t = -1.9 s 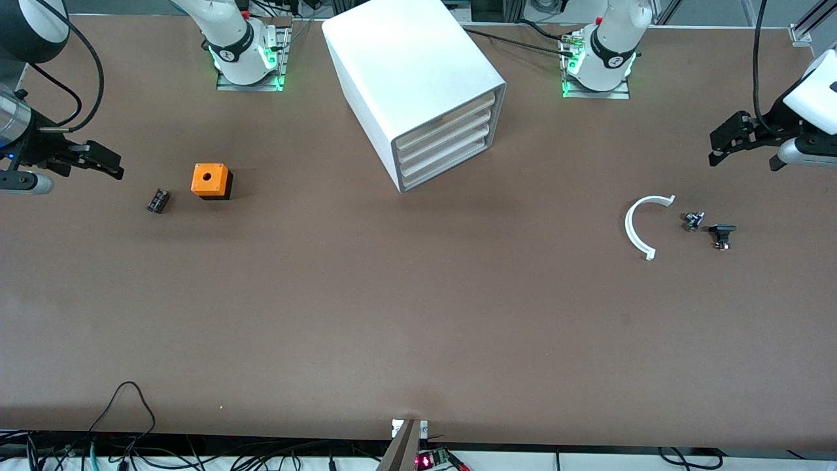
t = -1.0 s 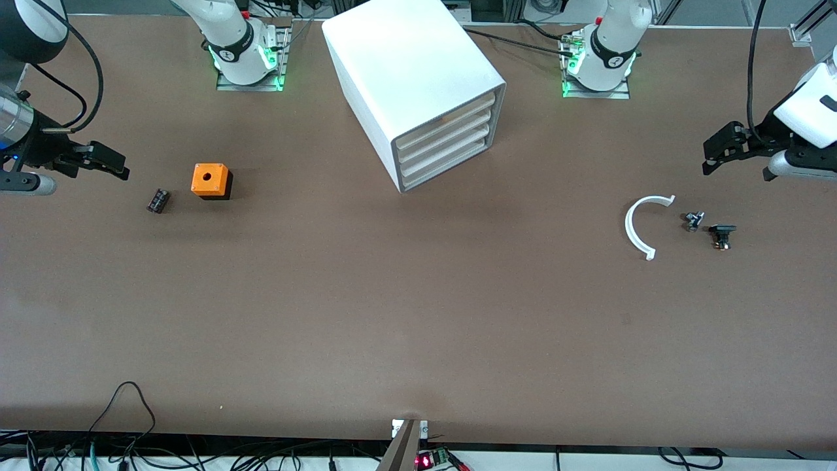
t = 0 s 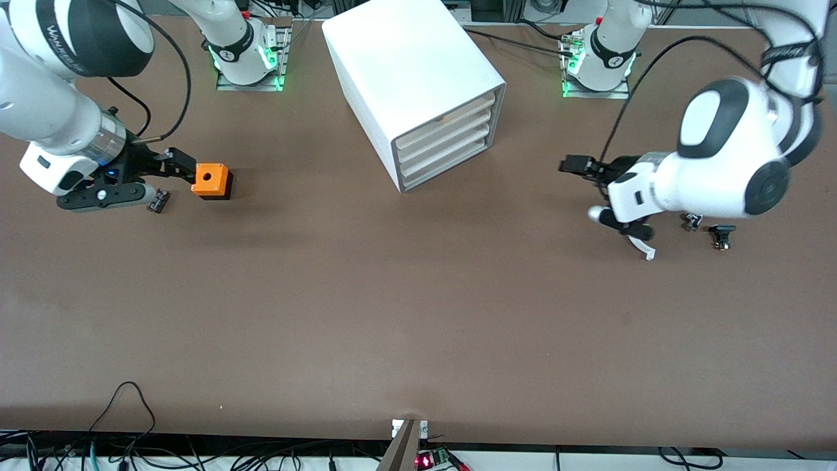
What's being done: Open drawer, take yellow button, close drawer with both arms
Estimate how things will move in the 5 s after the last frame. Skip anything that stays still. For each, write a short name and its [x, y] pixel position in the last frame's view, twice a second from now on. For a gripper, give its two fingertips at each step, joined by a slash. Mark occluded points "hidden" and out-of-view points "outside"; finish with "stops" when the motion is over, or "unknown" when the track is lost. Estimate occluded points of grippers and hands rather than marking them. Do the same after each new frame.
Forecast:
white top drawer: [425, 84] [425, 84] [425, 84] [425, 84] [439, 108] [462, 144] [468, 152] stops
robot's left gripper: [562, 166]/[594, 181] [504, 137]/[522, 151] [467, 120]/[481, 130] [461, 110]/[475, 120] [457, 112]/[462, 115] [502, 173]/[506, 176] [521, 199]/[540, 208] [617, 209]/[646, 224] [700, 169]/[747, 178] [694, 171]/[742, 171] [695, 173]/[744, 171]
robot's right gripper: [144, 186]/[190, 180] [173, 195]/[218, 186] [200, 203]/[245, 191] [219, 203]/[264, 190] [278, 192]/[321, 170] [349, 193]/[383, 161] [428, 189]/[448, 149] [459, 197]/[472, 159] [460, 200]/[469, 164] [461, 196]/[464, 167] [466, 187]/[467, 172]

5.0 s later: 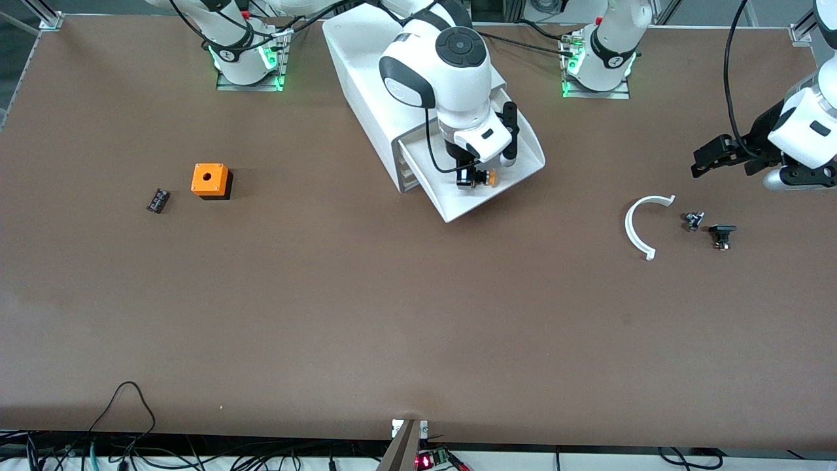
white top drawer: [468, 152] [468, 152] [468, 152] [468, 152] [466, 149] [449, 127] [433, 98] [425, 84] stops
yellow button with black body: [477, 178] [463, 179] [349, 234] hidden [196, 256] [222, 254] stops
robot's left gripper: [695, 173]/[744, 171] [695, 174]/[744, 170] [682, 187]/[726, 175] [585, 214]/[619, 196] [528, 228]/[556, 208] [468, 187]/[495, 168] [436, 147]/[466, 132] [453, 168]/[481, 151] [551, 217]/[582, 201] [649, 167]/[695, 156] [686, 162]/[737, 157]
robot's right gripper: [466, 187]/[467, 172] [458, 183]/[465, 168] [317, 230]/[335, 221] [218, 237]/[237, 235] [191, 251]/[207, 249] [206, 247]/[228, 245] [179, 233]/[221, 235] [128, 220]/[179, 225] [66, 212]/[119, 225] [7, 196]/[58, 210] [15, 185]/[67, 197]

